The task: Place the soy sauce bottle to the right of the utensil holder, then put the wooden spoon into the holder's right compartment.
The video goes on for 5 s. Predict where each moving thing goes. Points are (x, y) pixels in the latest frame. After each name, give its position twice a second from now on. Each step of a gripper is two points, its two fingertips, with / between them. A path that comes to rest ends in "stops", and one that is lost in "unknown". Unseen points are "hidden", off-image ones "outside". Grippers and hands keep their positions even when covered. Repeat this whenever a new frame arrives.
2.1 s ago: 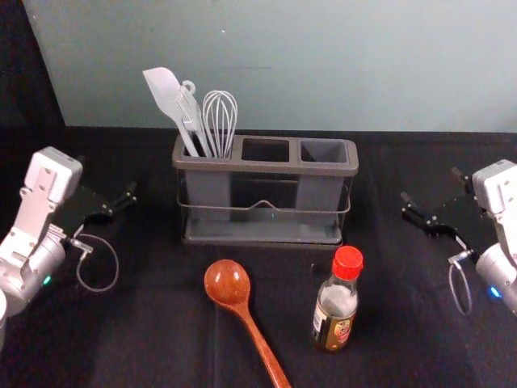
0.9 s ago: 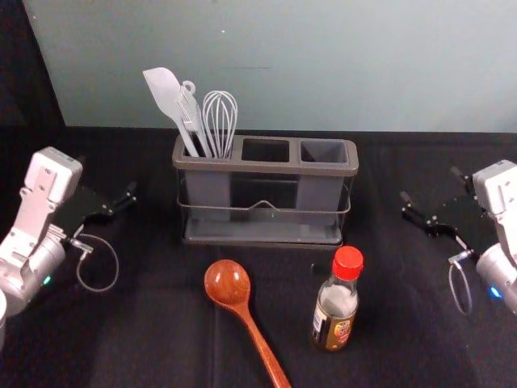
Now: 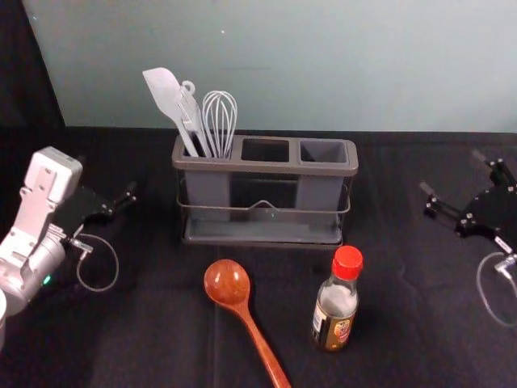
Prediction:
soy sauce bottle with red cap: (338, 302) (338, 302) (338, 302) (338, 302) (338, 302) (338, 302) (338, 302) (338, 302) (338, 300) (340, 296) (368, 270)
robot's right gripper: (422, 190)/(471, 158) (412, 218)/(448, 179) (397, 261)/(419, 212) (387, 299)/(397, 240) (366, 306)/(374, 250) (343, 302)/(353, 246) (335, 293)/(345, 237) (328, 289)/(339, 233) (328, 281)/(337, 240) (331, 271)/(336, 249) (358, 244)/(364, 223)

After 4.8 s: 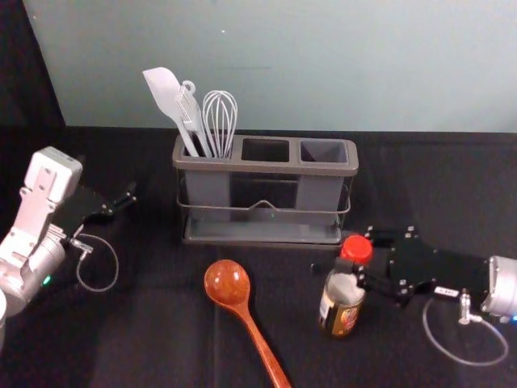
soy sauce bottle with red cap: (345, 289) (402, 243) (409, 210) (393, 198) (383, 192) (380, 192) stops
robot's right gripper: (338, 263)/(343, 241) (395, 214)/(405, 197) (401, 178)/(414, 164) (384, 164)/(397, 151) (375, 158)/(387, 146) (374, 158)/(386, 147) (372, 158)/(384, 146) (372, 157)/(384, 146) (365, 163)/(389, 141) (362, 167)/(394, 138) (376, 151)/(410, 120)

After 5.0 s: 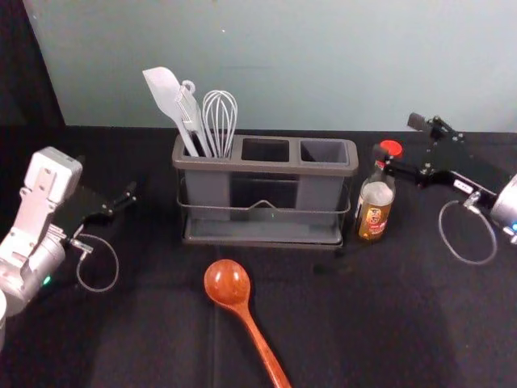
robot's right gripper: (376, 151)/(410, 120) (371, 141)/(409, 100) (310, 173)/(343, 125) (230, 240)/(262, 192) (209, 280)/(245, 238) (204, 296)/(243, 259) (208, 296)/(250, 264) (211, 297)/(252, 266) (202, 292)/(243, 261) (200, 293)/(240, 262) (200, 299)/(240, 266)

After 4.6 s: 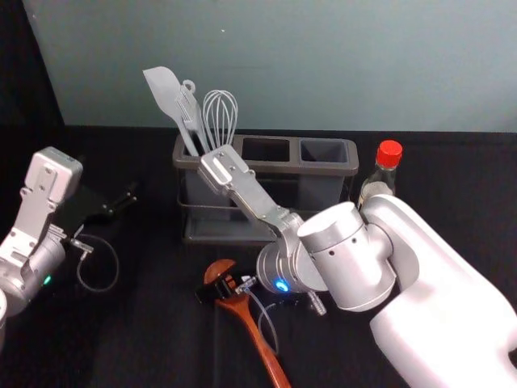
wooden spoon: (246, 319) (246, 319) (246, 319) (246, 319) (248, 313) (253, 289) (262, 237) (287, 186) (305, 146) (309, 103) (308, 74)
robot's right gripper: (199, 293)/(239, 262) (200, 299)/(240, 267) (199, 299)/(239, 266) (202, 296)/(236, 269) (203, 296)/(236, 269) (207, 267)/(240, 238) (214, 208)/(249, 174) (249, 158)/(284, 116) (270, 122)/(298, 76) (275, 76)/(306, 32) (275, 44)/(308, 5)

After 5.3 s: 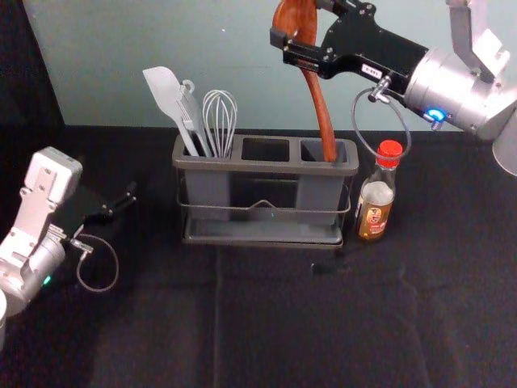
wooden spoon: (306, 67) (305, 84) (311, 112) (315, 138) (319, 154) (319, 159) (316, 159) (310, 150) stops
robot's right gripper: (273, 37)/outside (270, 54)/(302, 18) (284, 82)/(315, 46) (296, 112)/(327, 75) (303, 132)/(333, 96) (302, 138)/(331, 103) (300, 141)/(334, 100) (300, 141)/(335, 99) (307, 133)/(346, 90) (356, 136)/(407, 101) (413, 182)/(473, 156)

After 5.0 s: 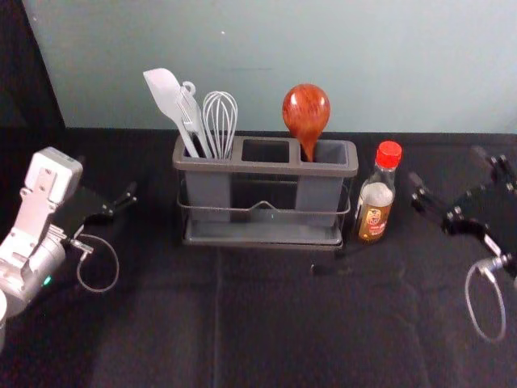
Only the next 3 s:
robot's right gripper: (413, 182)/(473, 156) (432, 222)/(490, 206) (411, 237)/(464, 221) (406, 239)/(458, 222) stops

